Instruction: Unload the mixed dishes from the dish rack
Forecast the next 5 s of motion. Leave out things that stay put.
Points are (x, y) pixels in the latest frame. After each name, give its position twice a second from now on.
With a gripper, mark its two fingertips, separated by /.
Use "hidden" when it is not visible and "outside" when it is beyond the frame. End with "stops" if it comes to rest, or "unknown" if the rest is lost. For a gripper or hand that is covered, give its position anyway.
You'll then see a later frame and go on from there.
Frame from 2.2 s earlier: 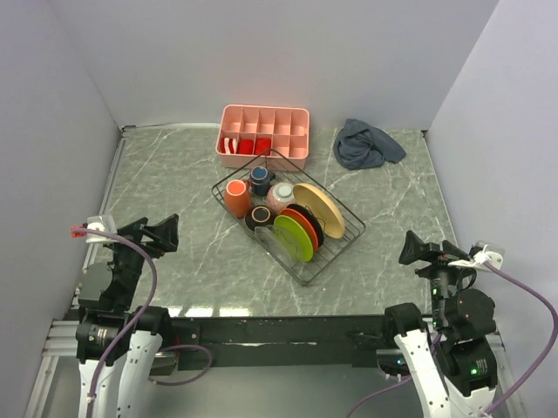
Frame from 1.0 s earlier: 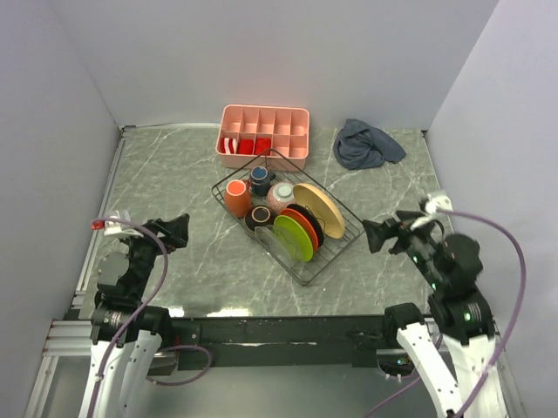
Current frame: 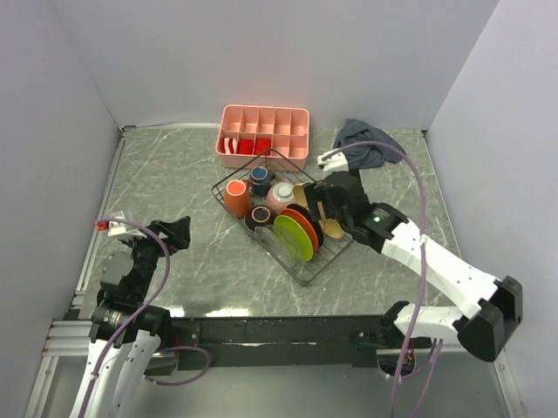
large yellow plate: (319, 210) hidden hidden (324, 195) (344, 167) (384, 160) (411, 176) (406, 188) (400, 195) stops
robot's left gripper: (161, 222)/(187, 216) (159, 224)/(186, 217) (158, 224)/(185, 217) (158, 224)/(185, 217) (158, 224)/(185, 217) (158, 224)/(185, 217) (159, 224)/(186, 217) (162, 224)/(188, 218) (162, 225)/(188, 218) (164, 225)/(191, 218) (171, 225)/(198, 221)
robot's right gripper: (316, 202)/(346, 192) (314, 201)/(333, 191) (330, 193)/(330, 193) (332, 185)/(332, 185) (359, 161)/(359, 161) (421, 162)/(421, 162) (435, 204)/(435, 204) (419, 211)/(419, 211) (412, 207)/(418, 224) (417, 195)/(428, 220) (367, 193)/(392, 205)

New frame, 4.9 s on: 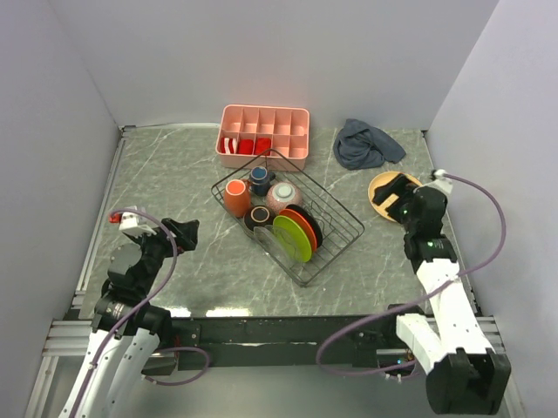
black plate: (304, 226) (304, 226) hidden hidden hidden hidden (326, 188) (377, 172) (410, 177) (406, 188) (403, 198)
robot's right gripper: (378, 189)/(401, 205) (328, 211)/(354, 210) (310, 218)/(326, 212) (309, 221)/(318, 217) (312, 220)/(314, 219) (317, 208)/(319, 207) (334, 188)/(336, 188) (405, 168)/(407, 168) (426, 189)/(427, 191) (417, 205)/(417, 206) (413, 206)/(414, 211)

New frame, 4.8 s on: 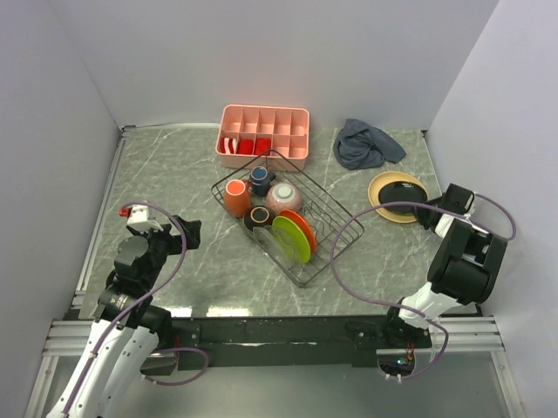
orange plate: (298, 231) (298, 231) (298, 231) (298, 231) (298, 231) (298, 230) (298, 229) (297, 224) (302, 204) (351, 177) (395, 188)
robot's right gripper: (413, 209)/(414, 210) (410, 200)/(418, 217) (398, 188)/(416, 208) (351, 185)/(379, 191) (313, 215)/(338, 209) (302, 228)/(317, 222) (301, 228)/(308, 225) (308, 218)/(310, 217) (320, 197)/(321, 196) (366, 175)/(368, 175) (413, 198)/(413, 198)

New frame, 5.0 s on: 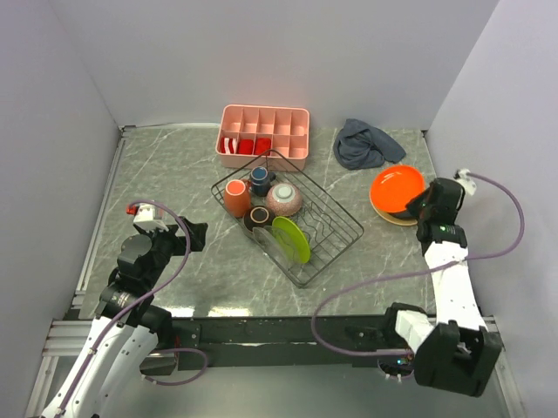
orange plate: (398, 189) (412, 191) (405, 200) stops
lime green plate: (292, 239) (292, 239) (292, 239) (292, 239) (292, 239) (292, 239) (292, 239) (292, 239) hidden hidden (322, 186)
robot's right gripper: (414, 200)/(414, 201) (424, 206)/(424, 207) (416, 208)/(418, 218) (417, 196)/(427, 221) (371, 185)/(394, 200) (315, 204)/(343, 204) (292, 225)/(310, 218) (294, 233)/(302, 229) (298, 227)/(300, 226) (303, 217)/(304, 216) (338, 183)/(340, 182)

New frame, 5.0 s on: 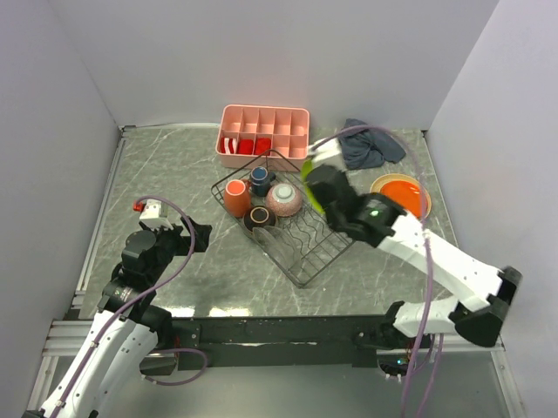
lime green plate: (316, 186) (385, 181) (408, 188) (408, 198) stops
robot's left gripper: (182, 227)/(210, 226) (182, 227)/(210, 226) (180, 227)/(208, 225) (178, 226)/(206, 224) (177, 226)/(205, 224) (177, 226)/(205, 223) (178, 226)/(206, 224) (173, 222)/(202, 220) (170, 218)/(199, 217) stops
robot's right gripper: (333, 185)/(335, 184) (403, 185)/(404, 186) (422, 202)/(422, 203) (414, 212)/(414, 213) (411, 204)/(416, 221) (406, 195)/(417, 217) (347, 188)/(372, 194) (300, 226)/(323, 221) (282, 242)/(302, 235) (280, 238)/(295, 233) (280, 236)/(291, 232)

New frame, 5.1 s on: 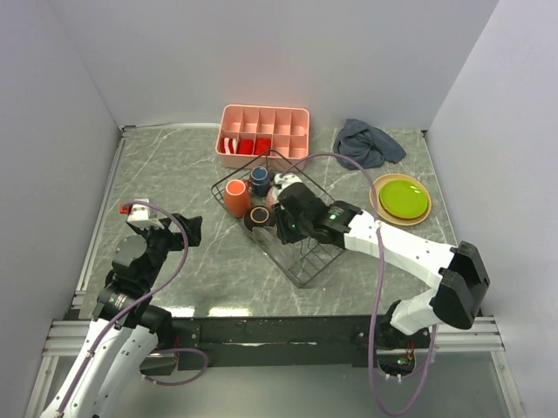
clear glass plate: (282, 246) (282, 246) hidden hidden hidden (357, 185) (400, 190) (410, 193) (404, 199) stops
robot's right gripper: (279, 235)/(287, 231) (284, 239)/(291, 234) (293, 229)/(293, 229) (295, 224)/(295, 224) (311, 208)/(311, 208) (385, 190)/(385, 190) (426, 202)/(426, 202) (427, 207)/(427, 207) (417, 212)/(419, 216) (419, 203)/(426, 218) (366, 190)/(388, 201)

